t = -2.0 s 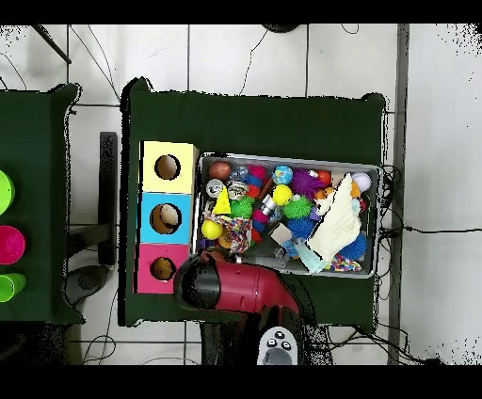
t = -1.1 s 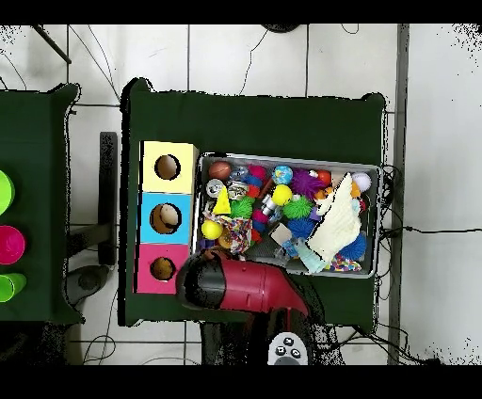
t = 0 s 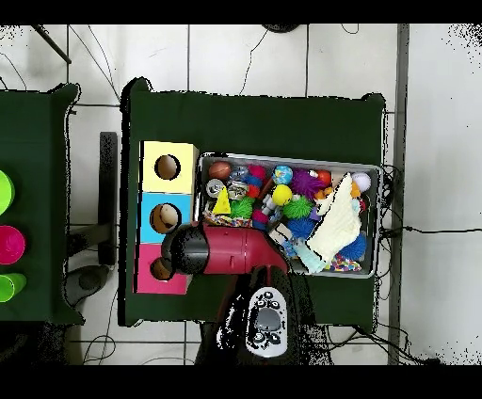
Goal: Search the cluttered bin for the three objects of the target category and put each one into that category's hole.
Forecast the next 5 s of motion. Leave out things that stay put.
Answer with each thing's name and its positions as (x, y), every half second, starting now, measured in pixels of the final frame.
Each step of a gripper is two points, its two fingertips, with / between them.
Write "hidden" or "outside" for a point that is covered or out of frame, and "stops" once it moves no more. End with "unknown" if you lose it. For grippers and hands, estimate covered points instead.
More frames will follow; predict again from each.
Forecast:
polka-dot cloth: (233, 232) (233, 230) (233, 228) (234, 225) hidden (255, 191) (260, 179) (264, 171) (264, 171) hidden (265, 170)
yellow cheese wedge: (222, 202) (222, 202) (224, 201) (226, 198) (227, 196) (247, 174) hidden hidden hidden hidden hidden
gripper: (212, 231)/(227, 231) (213, 226)/(228, 226) (215, 220)/(229, 220) (220, 215)/(233, 215) (224, 214)/(238, 214) (247, 201)/(261, 200) (277, 162)/(291, 160) (281, 139)/(296, 138) (275, 146)/(290, 145) (257, 174)/(271, 171) (233, 198)/(247, 194)

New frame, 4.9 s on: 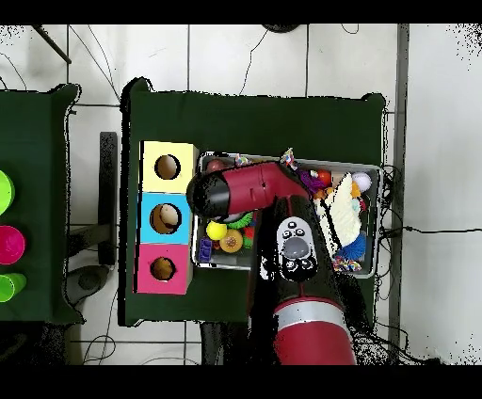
striped tiger plush toy: hidden hidden (214, 208) (214, 208) (216, 209) (212, 238) (212, 238) (212, 238) (212, 238) (212, 238) hidden
yellow ball: (217, 230) hidden hidden hidden hidden (244, 221) (239, 221) (237, 224) (237, 224) hidden hidden
yellow ball: hidden (282, 195) (282, 195) (282, 195) (282, 195) hidden hidden hidden (327, 175) stops
green spiky ball: (238, 212) hidden (239, 210) (239, 209) (244, 207) hidden (258, 209) (258, 209) hidden hidden (258, 209)
toy hamburger: (230, 240) (230, 240) (234, 244) stops
gripper: (238, 191)/(252, 187) (225, 210)/(239, 206) (223, 217)/(236, 214) (223, 221)/(236, 219) (233, 217)/(246, 214) (267, 206)/(281, 205) (286, 184)/(300, 183) (281, 195)/(295, 193) (262, 209)/(276, 206) (249, 219)/(264, 216) (234, 225)/(249, 223)

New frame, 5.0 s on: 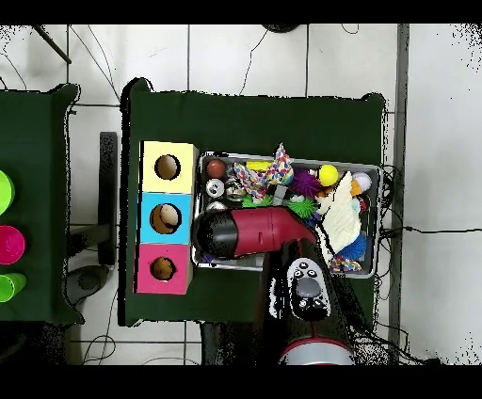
gripper: (233, 225)/(248, 223) (214, 234)/(229, 232) (204, 240)/(218, 239) (210, 239)/(224, 238) (213, 244)/(226, 243) (213, 243)/(226, 242) (215, 237)/(228, 237) (219, 237)/(224, 237) (219, 237)/(224, 237) (217, 239)/(222, 239) (210, 219)/(214, 219)

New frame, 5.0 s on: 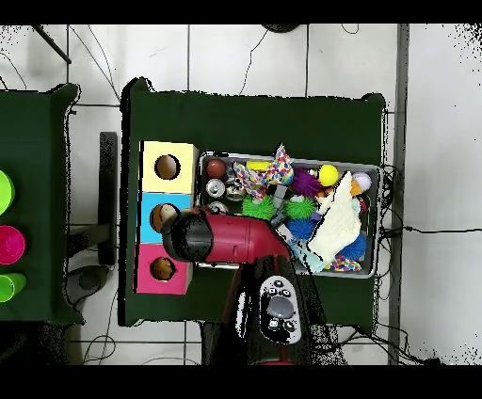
striped tiger plush toy: hidden (211, 193) (208, 187) (214, 182) (219, 176) (223, 169) (237, 153) (261, 152) (280, 156) (294, 154) (305, 164)
purple toy block: hidden hidden hidden hidden hidden hidden hidden hidden hidden (295, 169) (303, 176)
gripper: (210, 217)/(214, 217) (210, 190)/(215, 190) (205, 186)/(210, 187) (210, 180)/(214, 180) (224, 176)/(228, 176) (230, 166)/(235, 165) (238, 150)/(243, 149) (261, 146)/(266, 145) (283, 159)/(288, 158) (296, 147)/(301, 147) (310, 160)/(316, 160)

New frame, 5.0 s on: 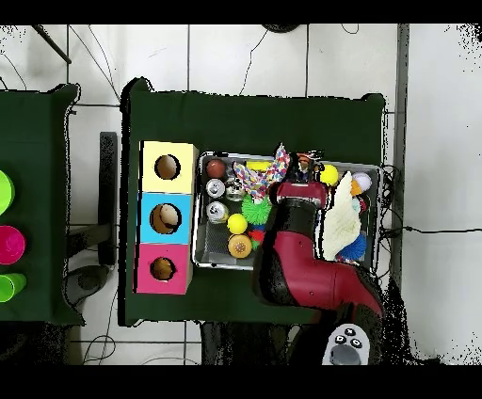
striped tiger plush toy: (304, 162) (312, 180) (309, 181) (306, 184) (303, 192) (295, 212) (289, 219) (289, 220) (288, 221) (286, 224) (281, 224)
purple toy block: (303, 176) hidden hidden hidden hidden hidden hidden hidden (255, 252) stops
gripper: (306, 154)/(311, 154) (316, 177)/(322, 178) (313, 181)/(318, 181) (310, 183)/(315, 183) (307, 186)/(311, 186) (298, 208)/(303, 208) (287, 216)/(302, 217) (289, 216)/(304, 218) (294, 217)/(309, 219) (291, 229)/(305, 230) (276, 240)/(290, 239)

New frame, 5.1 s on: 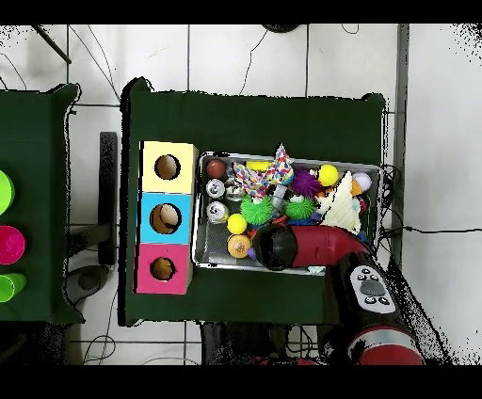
striped tiger plush toy: (280, 224) (275, 217) (265, 209) (258, 202) (251, 201) (239, 195) (235, 186) (230, 185) (224, 197) (220, 219) (217, 242)
gripper: (275, 240)/(289, 239) (270, 233)/(284, 232) (265, 218)/(279, 216) (260, 210)/(274, 207) (265, 211)/(265, 211) (248, 205)/(248, 205) (246, 197)/(246, 197) (244, 193)/(244, 193) (238, 205)/(238, 205) (232, 224)/(232, 224) (230, 251)/(230, 251)

